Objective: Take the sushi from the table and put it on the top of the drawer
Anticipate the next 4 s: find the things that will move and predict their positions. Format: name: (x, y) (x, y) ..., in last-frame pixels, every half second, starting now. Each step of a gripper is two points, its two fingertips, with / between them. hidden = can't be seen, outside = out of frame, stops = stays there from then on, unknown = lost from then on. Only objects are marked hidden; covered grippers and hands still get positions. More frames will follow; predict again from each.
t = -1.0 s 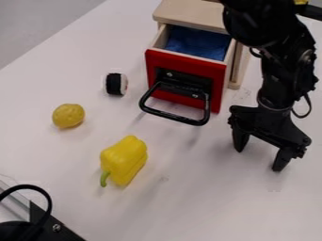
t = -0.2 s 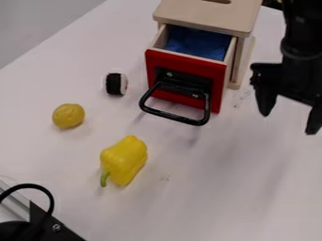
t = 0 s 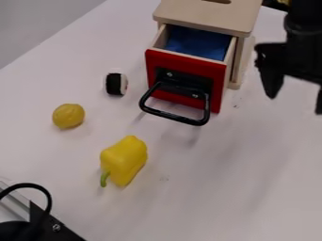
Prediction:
black and white sushi roll: (117, 84) (117, 84) (117, 84) (117, 84) (116, 80) (116, 68) (115, 57) (153, 29) (191, 0)
black robot gripper: (272, 98)/(319, 114) (174, 38)/(219, 41) (87, 32)/(123, 37) (85, 59)/(115, 71) (96, 78)/(123, 88) (99, 73)/(123, 81) (102, 69)/(122, 73) (141, 37)/(161, 40) (180, 5)/(200, 7)

